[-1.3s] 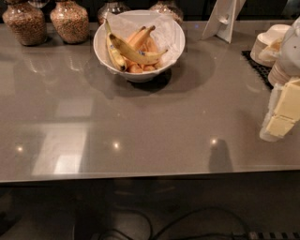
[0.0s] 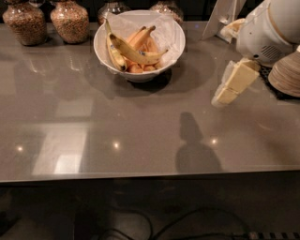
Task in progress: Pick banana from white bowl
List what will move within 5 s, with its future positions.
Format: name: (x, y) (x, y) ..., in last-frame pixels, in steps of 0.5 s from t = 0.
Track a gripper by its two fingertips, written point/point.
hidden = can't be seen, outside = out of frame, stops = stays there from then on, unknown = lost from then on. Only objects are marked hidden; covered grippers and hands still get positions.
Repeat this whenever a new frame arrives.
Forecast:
robot gripper: (218, 105)/(215, 99) (200, 90)/(198, 85) (185, 80)/(183, 75) (170, 69)/(170, 59) (153, 52)/(159, 25) (148, 50)/(152, 34) (143, 55)/(147, 38) (138, 61)/(143, 40) (133, 64)/(139, 44) (132, 63)/(137, 46) (133, 60)/(137, 45)

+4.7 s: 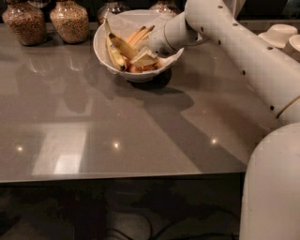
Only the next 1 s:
yellow banana with blue sticker: (135, 53) (135, 49) (135, 45)
robot gripper: (131, 62)/(136, 47) (134, 59)/(137, 44) (137, 56)/(138, 40)

